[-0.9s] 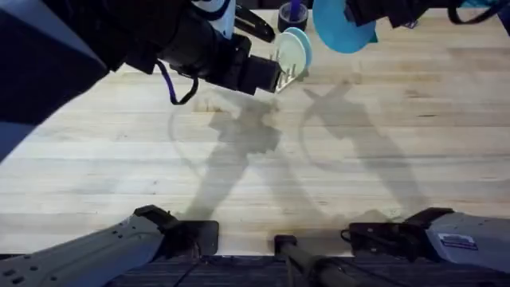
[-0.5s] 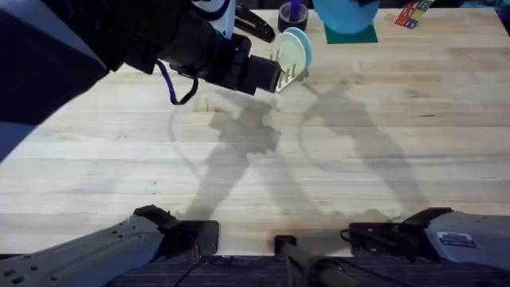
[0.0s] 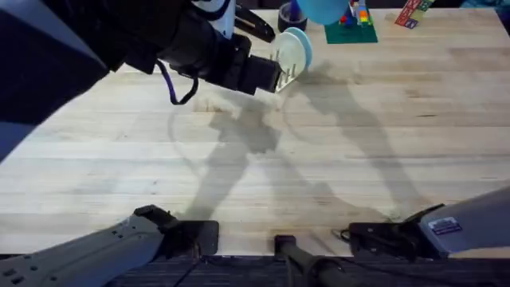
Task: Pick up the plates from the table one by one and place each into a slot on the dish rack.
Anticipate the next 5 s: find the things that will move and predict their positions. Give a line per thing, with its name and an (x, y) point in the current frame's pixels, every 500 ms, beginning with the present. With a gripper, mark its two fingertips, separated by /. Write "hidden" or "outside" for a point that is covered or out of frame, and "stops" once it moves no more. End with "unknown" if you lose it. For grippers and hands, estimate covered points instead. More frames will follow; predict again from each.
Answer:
blue round plate: (323, 0) (308, 11) (302, 23) (297, 32) (295, 38) (291, 40) (286, 38) (286, 46) (286, 48) (286, 53) (285, 59)
robot's right gripper: outside (314, 4)/(314, 4) (312, 10)/(312, 10) (302, 26)/(302, 26) (299, 28)/(299, 28) (294, 34)/(294, 34) (289, 32)/(289, 32) (289, 41)/(289, 41) stops

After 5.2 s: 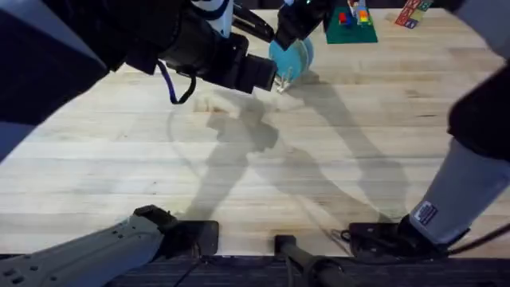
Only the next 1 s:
robot's right gripper: (286, 44)/(291, 39) (297, 36)/(330, 5) (352, 14)/outside

